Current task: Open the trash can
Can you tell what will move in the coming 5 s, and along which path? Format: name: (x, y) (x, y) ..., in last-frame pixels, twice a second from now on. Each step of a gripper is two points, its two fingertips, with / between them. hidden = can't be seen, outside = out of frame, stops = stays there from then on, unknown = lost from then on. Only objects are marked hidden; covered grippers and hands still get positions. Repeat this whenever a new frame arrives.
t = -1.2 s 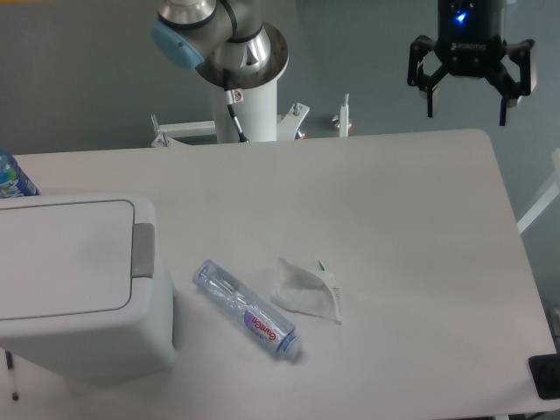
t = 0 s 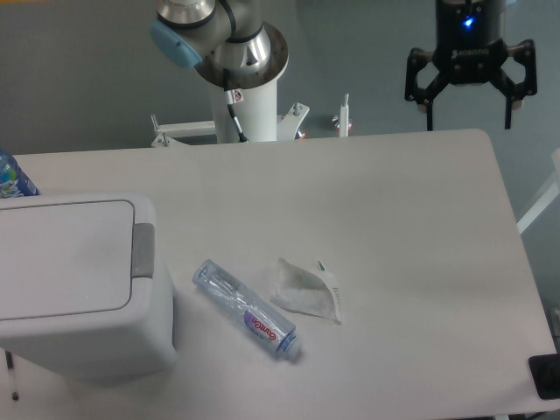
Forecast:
gripper: (505, 128)/(433, 130) (440, 167)/(370, 173) (341, 216)/(275, 218) (282, 252)/(220, 250) (253, 261)/(190, 259) (229, 265)/(165, 261) (217, 264)/(152, 259) (214, 267)/(150, 262) (214, 269)/(150, 264) stops

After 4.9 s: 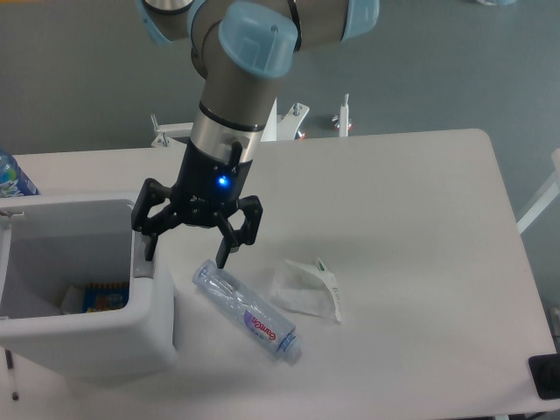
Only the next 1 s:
gripper: (214, 268)/(148, 262) (275, 266)/(195, 262) (407, 235)/(327, 239)

